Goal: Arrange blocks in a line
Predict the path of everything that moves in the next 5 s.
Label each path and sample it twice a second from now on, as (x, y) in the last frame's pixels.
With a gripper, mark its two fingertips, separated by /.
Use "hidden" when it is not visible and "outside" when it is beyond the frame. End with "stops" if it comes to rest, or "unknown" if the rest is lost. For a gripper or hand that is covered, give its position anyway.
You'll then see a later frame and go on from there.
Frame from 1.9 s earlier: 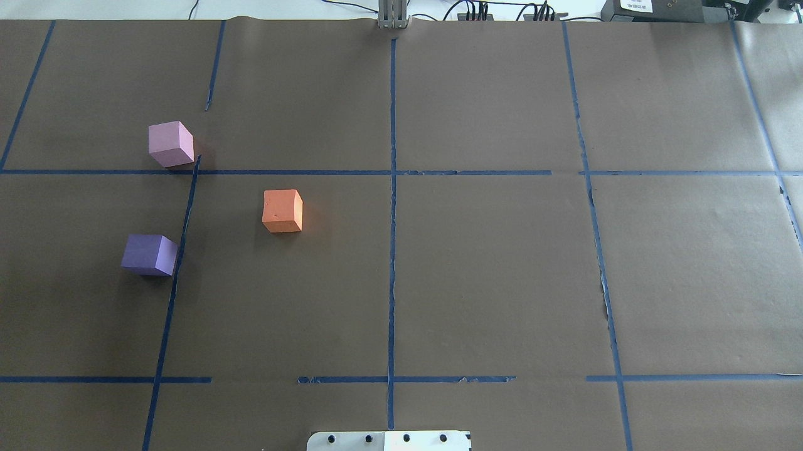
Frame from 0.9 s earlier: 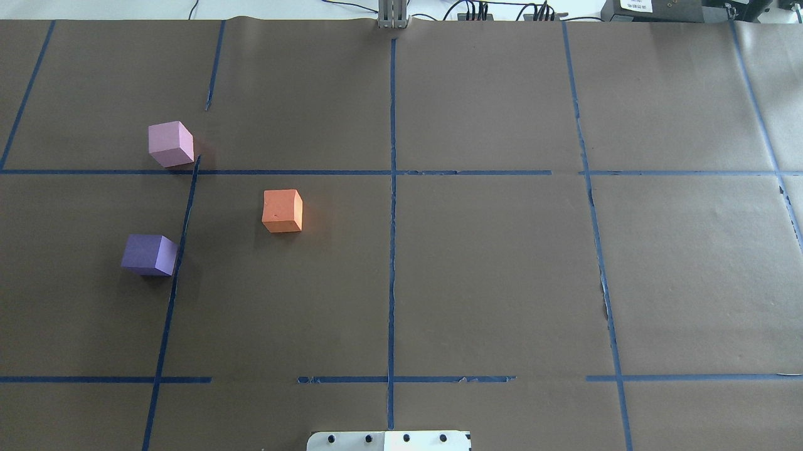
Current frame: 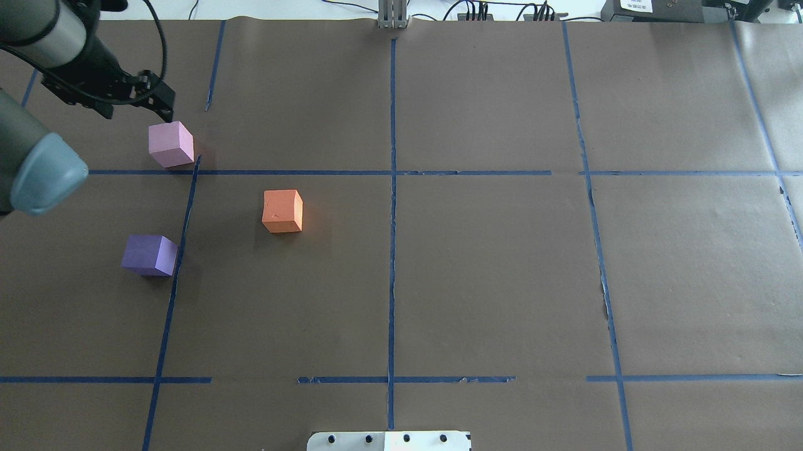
orange block: (282, 210) (282, 210) (282, 211) (283, 211) (284, 211) (286, 210) (266, 186) (211, 174) (167, 191) (163, 195) (161, 197)
robot's left gripper: (113, 114)/(169, 119) (198, 170)/(249, 168) (237, 195)/(286, 191) (250, 205)/(297, 200) (259, 209)/(304, 205) (272, 213)/(300, 211) (254, 185)/(281, 184) (194, 170)/(222, 170) (154, 191)/(181, 191) (149, 196)/(176, 196) (148, 198)/(175, 197)

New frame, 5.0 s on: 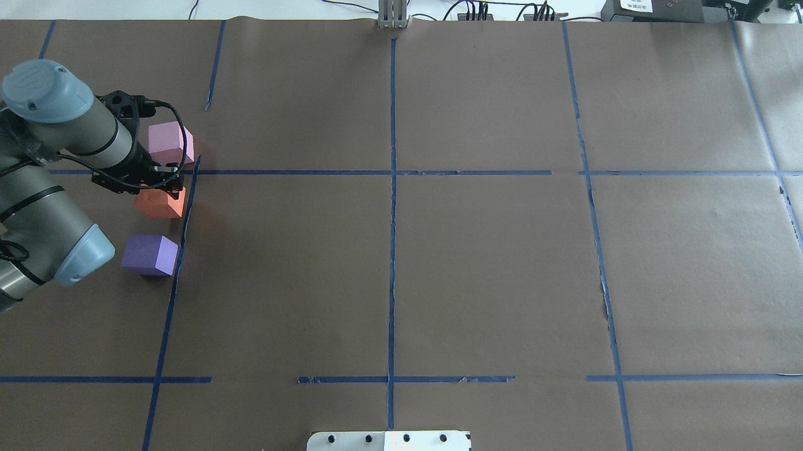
robot's left gripper: (148, 198)/(175, 197) (148, 199)/(174, 198) (139, 195)/(176, 196) (131, 187)/(179, 188) (76, 132)/(130, 136) outside/(3, 106) outside outside outside outside outside

